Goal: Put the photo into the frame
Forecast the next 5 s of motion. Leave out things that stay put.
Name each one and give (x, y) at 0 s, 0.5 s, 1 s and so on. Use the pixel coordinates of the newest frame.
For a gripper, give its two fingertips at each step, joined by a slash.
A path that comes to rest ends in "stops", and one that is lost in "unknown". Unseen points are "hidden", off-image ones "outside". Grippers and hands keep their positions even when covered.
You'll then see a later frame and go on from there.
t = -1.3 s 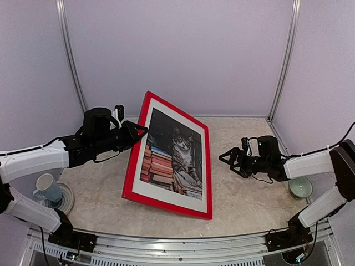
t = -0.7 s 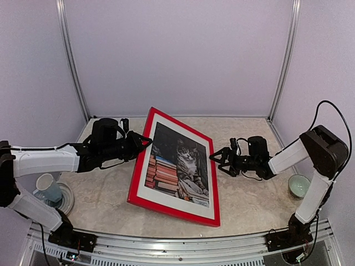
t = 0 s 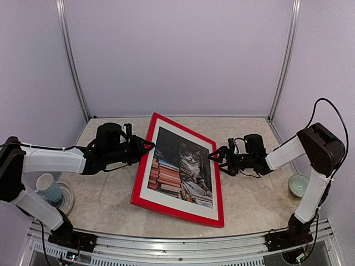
robot's left gripper: (151, 148)/(154, 145) (153, 147)/(156, 144) (154, 152)/(158, 148) (152, 162)/(158, 157) (152, 164)/(159, 158) (150, 163)/(160, 156) (147, 163)/(161, 154) (147, 163)/(162, 154) (144, 160)/(161, 152) (146, 157)/(163, 150) (141, 145)/(160, 139)
robot's right gripper: (209, 156)/(218, 167) (208, 153)/(218, 163) (211, 148)/(220, 158) (211, 147)/(220, 158) (210, 147)/(219, 157) (209, 147)/(219, 157) (208, 148)/(217, 159) (208, 149)/(218, 159) (208, 149)/(218, 159) (208, 149)/(218, 159) (212, 144)/(225, 152)

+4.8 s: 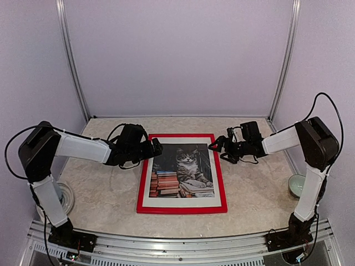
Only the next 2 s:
robot's left gripper: (144, 154)/(162, 147) (129, 137)/(148, 131) (99, 128)/(120, 122) (83, 130)/(103, 127) (80, 131)/(100, 129)
robot's right gripper: (209, 147)/(220, 157) (222, 135)/(238, 139) (250, 128)/(268, 125) (257, 138)/(275, 134) (262, 136)/(280, 132)

